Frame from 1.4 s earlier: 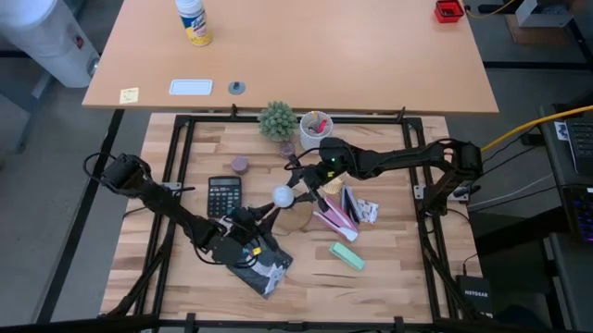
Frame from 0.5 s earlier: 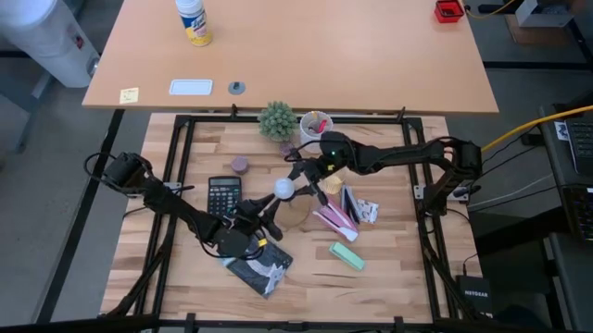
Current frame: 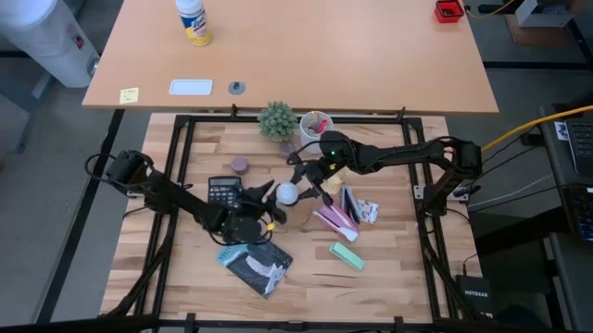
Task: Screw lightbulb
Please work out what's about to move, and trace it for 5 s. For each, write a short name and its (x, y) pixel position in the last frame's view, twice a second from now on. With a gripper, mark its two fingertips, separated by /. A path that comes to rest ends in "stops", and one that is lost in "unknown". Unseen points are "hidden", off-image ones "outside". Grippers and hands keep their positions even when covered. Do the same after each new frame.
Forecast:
robot's left gripper: (275, 179)/(279, 182) (267, 182)/(272, 185) (281, 198)/(284, 201) (283, 193)/(287, 196) (281, 188)/(285, 191) (280, 181)/(285, 184) (276, 172)/(281, 175) (269, 177)/(274, 180) (282, 205)/(285, 210) (283, 192)/(288, 195) (274, 179)/(278, 182)

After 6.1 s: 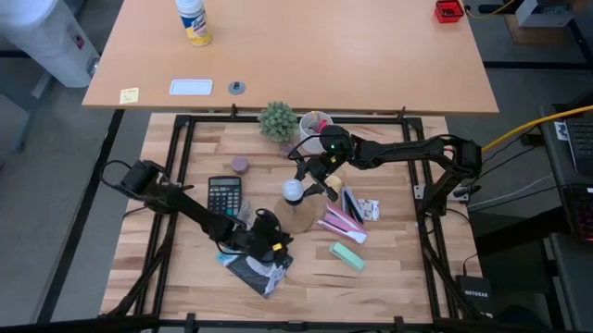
black calculator: (224, 197) (224, 197) (216, 189) (209, 182) (206, 179) stops
small purple candle: (240, 166) (240, 166) (240, 166) (240, 166) (242, 163) (248, 160) stops
bundled clear power cord: (243, 216) (241, 216) (224, 211) (224, 196) (228, 180) (233, 174) (236, 175) stops
robot's left gripper: (291, 236)/(293, 240) (282, 231)/(285, 234) (271, 209)/(275, 211) (273, 187)/(277, 189) (269, 166)/(273, 169) (271, 165)/(275, 167) (274, 175)/(278, 179) (269, 191)/(271, 195) (284, 222)/(287, 227) (303, 224)/(305, 228) (297, 218)/(300, 221)

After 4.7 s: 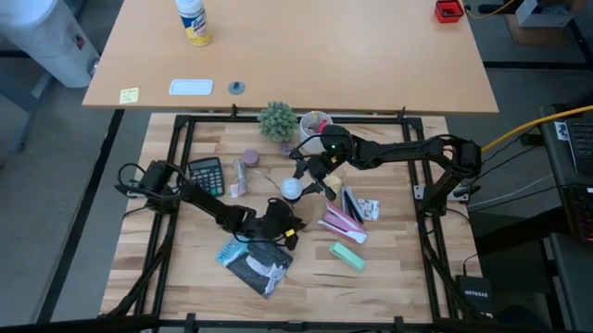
white light bulb: (291, 189) (291, 186) (293, 187) (299, 191) (304, 195) (310, 198) (312, 197) (309, 195) (305, 193) stops
wooden lamp base with black socket: (293, 210) (293, 207) (293, 206) (295, 207) (300, 209) (306, 210) (309, 215) (307, 216) (303, 215) stops
bundled clear power cord: (239, 178) (237, 177) (237, 177) (239, 177) (249, 179) (260, 179) (263, 179) stops
robot's left gripper: (302, 222)/(305, 226) (292, 217)/(295, 220) (289, 217)/(292, 220) (284, 214)/(288, 217) (283, 198)/(286, 202) (288, 187)/(291, 191) (290, 196)/(293, 200) (284, 198)/(287, 202) (287, 204)/(290, 208) (295, 232)/(298, 236) (301, 237)/(304, 240)
robot's right gripper: (293, 195)/(286, 187) (292, 195)/(286, 186) (295, 197)/(288, 189) (302, 202)/(294, 195) (308, 206)/(299, 200) (315, 210)/(305, 204) (314, 203)/(304, 197) (309, 201)/(300, 195) stops

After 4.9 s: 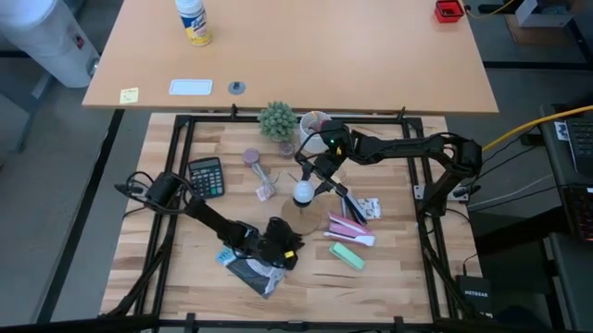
white light bulb: (304, 192) (304, 191) (304, 193) (300, 189) (291, 176) (291, 163) (299, 148) (305, 154) (305, 162) (298, 166) (289, 169)
wooden lamp base with black socket: (302, 214) (305, 208) (311, 208) stops
bundled clear power cord: (264, 182) (268, 180) hidden hidden hidden hidden (320, 165) stops
robot's left gripper: (302, 241)/(304, 245) (294, 225)/(297, 228) (285, 199)/(290, 201) (282, 179)/(286, 181) (263, 178)/(268, 182) (264, 192)/(268, 195) stops
robot's right gripper: (305, 199)/(297, 192) (307, 199)/(298, 193) (308, 200)/(299, 194) (305, 198)/(296, 191) (292, 185)/(286, 176) (282, 163)/(279, 153) (295, 152)/(297, 144) (313, 160)/(315, 153) (313, 171)/(315, 165) (311, 174)/(316, 164) (308, 179)/(313, 169)

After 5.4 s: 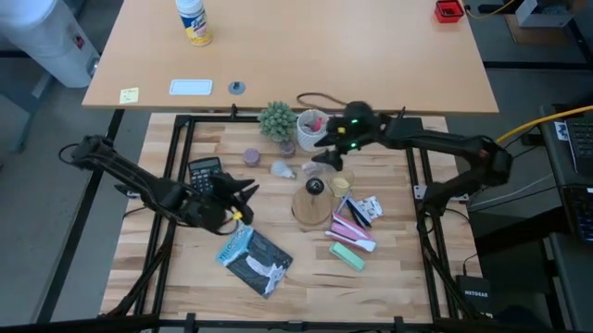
robot's left gripper: (256, 181)/(259, 185) (240, 165)/(244, 169) (211, 131)/(216, 136) (202, 141)/(205, 146) (220, 161)/(223, 165) stops
robot's right gripper: (312, 161)/(316, 148) (333, 147)/(333, 131) (359, 156)/(353, 135) (380, 177)/(375, 154) (361, 187)/(356, 168) (359, 195)/(355, 178) (358, 196)/(355, 180) stops

